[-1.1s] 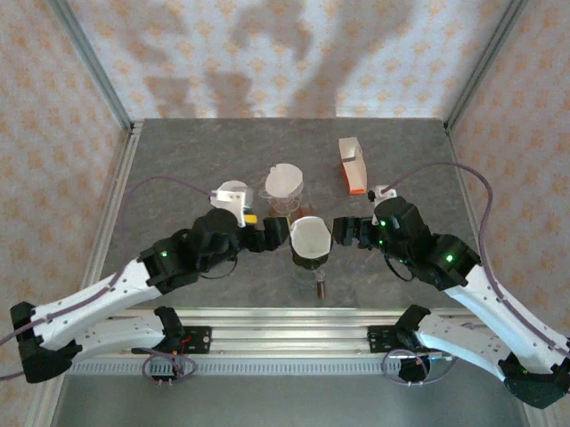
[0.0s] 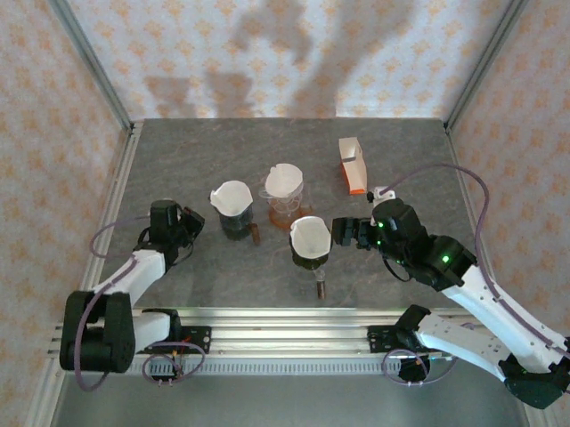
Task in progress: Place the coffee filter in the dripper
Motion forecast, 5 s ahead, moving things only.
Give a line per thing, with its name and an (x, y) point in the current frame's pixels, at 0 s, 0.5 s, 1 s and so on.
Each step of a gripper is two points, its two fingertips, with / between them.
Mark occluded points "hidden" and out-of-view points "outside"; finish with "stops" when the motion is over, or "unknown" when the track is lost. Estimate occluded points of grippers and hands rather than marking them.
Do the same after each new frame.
dark glass coffee dripper with white filter: (234, 210) (239, 211) (243, 212) (250, 213) stops
robot's left gripper: (200, 218)/(200, 218) (210, 212)/(210, 212) (224, 213)/(224, 213) (230, 219)/(230, 219) (202, 222)/(208, 216) (157, 217)/(182, 197) (152, 212)/(184, 199) (167, 202)/(199, 198) stops
robot's right gripper: (338, 222)/(372, 220) (338, 222)/(372, 219) (337, 222)/(371, 219) (336, 224)/(369, 221) (346, 230)/(379, 230) (352, 222)/(386, 224) (348, 221)/(382, 223) (348, 221)/(382, 222) (353, 204)/(389, 210) (391, 190)/(423, 201) (392, 198)/(422, 208)

